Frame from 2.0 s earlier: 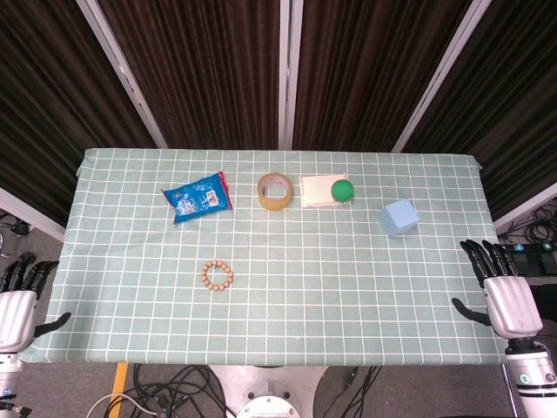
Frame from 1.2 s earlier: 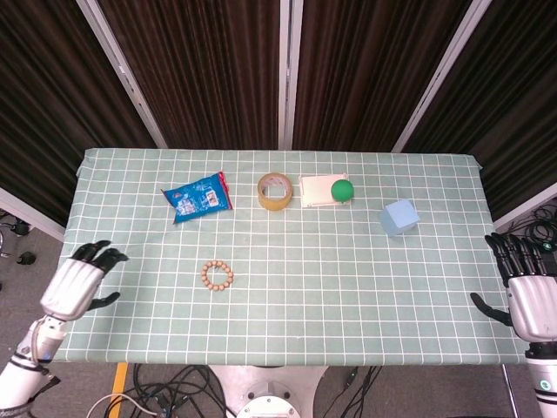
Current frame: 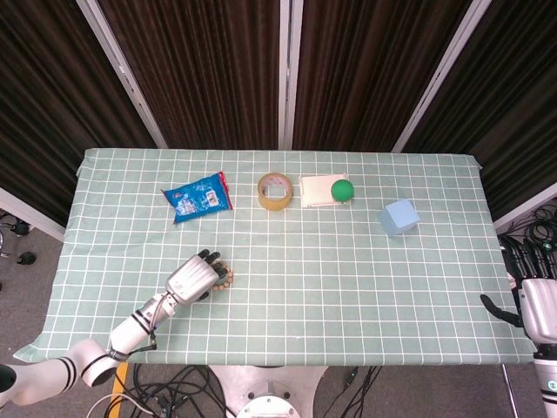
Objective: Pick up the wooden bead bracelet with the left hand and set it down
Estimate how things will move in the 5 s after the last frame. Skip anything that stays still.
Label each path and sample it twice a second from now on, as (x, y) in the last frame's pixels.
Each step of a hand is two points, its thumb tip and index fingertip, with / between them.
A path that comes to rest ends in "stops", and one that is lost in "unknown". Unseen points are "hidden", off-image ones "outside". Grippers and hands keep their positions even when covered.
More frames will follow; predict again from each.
wooden bead bracelet: (218, 275) (219, 275) (219, 278) (215, 273) (215, 274) (216, 274) (209, 268) (204, 266) (201, 266) (199, 261) (198, 253)
left robot hand: (209, 293)/(225, 276) (214, 286)/(224, 279) (215, 286)/(220, 279) (212, 275)/(213, 268) (210, 264)/(212, 267) (201, 254)/(214, 265) (189, 242)/(206, 258) (184, 240)/(201, 257) (191, 252)/(202, 262) (195, 255)/(201, 261) (191, 249)/(205, 255)

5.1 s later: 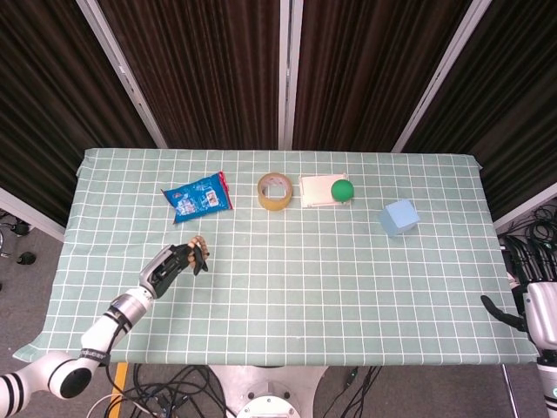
wooden bead bracelet: (198, 252) (206, 259) (212, 264) (212, 265) (211, 266) (211, 266) (211, 265) (209, 258) (209, 255) (210, 252) (217, 254)
left robot hand: (191, 248)/(205, 254) (199, 252)/(210, 262) (208, 259)/(215, 264) (211, 265)/(216, 265) (209, 262)/(215, 266) (208, 260)/(215, 265) (207, 261)/(216, 264) (207, 263)/(219, 259) (206, 262)/(224, 255) (203, 253)/(225, 252) (209, 257)/(229, 254)
right robot hand: (481, 297)/(505, 239) (492, 292)/(518, 233) stops

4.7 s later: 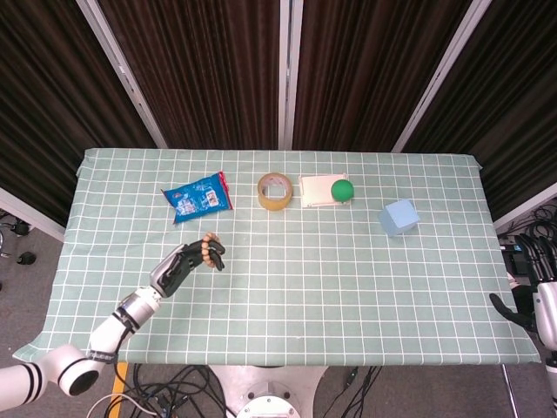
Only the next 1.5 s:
wooden bead bracelet: (211, 250) (221, 256) (227, 262) (229, 276)
left robot hand: (202, 247)/(224, 251) (214, 264)/(232, 256) (216, 288)/(233, 259) (186, 278)/(194, 235)

